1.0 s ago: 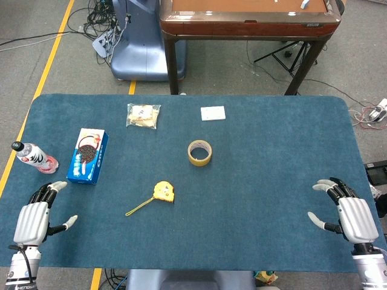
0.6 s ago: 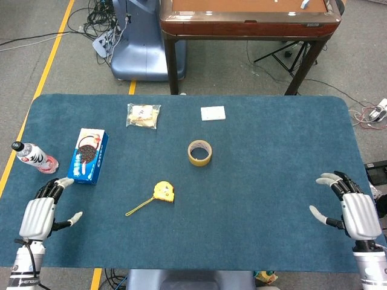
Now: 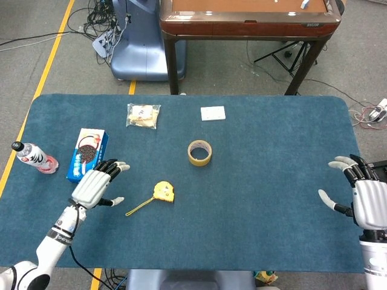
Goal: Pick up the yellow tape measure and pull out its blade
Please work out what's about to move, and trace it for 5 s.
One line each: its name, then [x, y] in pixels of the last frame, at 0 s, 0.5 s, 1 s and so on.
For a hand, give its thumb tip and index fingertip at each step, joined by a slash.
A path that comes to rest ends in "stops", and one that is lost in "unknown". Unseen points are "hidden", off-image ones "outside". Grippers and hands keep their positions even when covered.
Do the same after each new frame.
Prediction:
yellow tape measure: [163, 192] [163, 192] [163, 192] [163, 192] [164, 191] [165, 185] [155, 170] [155, 167] [159, 167] stops
left hand: [123, 198]/[129, 167] [142, 199]/[151, 170] [156, 202]/[166, 175] [159, 202]/[168, 176] [162, 201]/[168, 177] [164, 195]/[166, 173] [154, 182]/[153, 158] [156, 178]/[153, 154] [159, 178]/[156, 153] stops
right hand: [319, 190]/[328, 164] [318, 189]/[327, 164] [322, 191]/[332, 165] [324, 192]/[334, 167] [324, 192]/[334, 167] [305, 190]/[311, 163] [237, 184]/[237, 150] [188, 180]/[185, 145] [174, 175]/[171, 141] [168, 176]/[164, 141] [168, 174]/[166, 139]

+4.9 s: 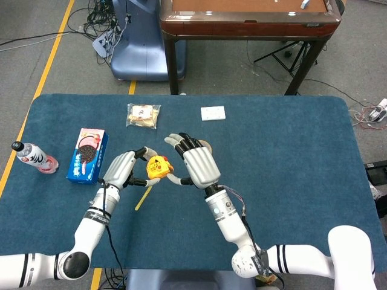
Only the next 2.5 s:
yellow tape measure: [159, 167] [156, 167] [154, 167] [154, 167] [152, 167] [145, 169]
left hand: [160, 179]/[157, 154] [157, 178]/[154, 154] [155, 178]/[152, 154] [155, 178]/[152, 154] [153, 178]/[150, 155] [146, 179]/[142, 157]
right hand: [167, 175]/[165, 140] [171, 167]/[169, 135] [174, 164]/[172, 142] [174, 161]/[175, 152] [181, 154]/[178, 153] [190, 151]/[188, 149]

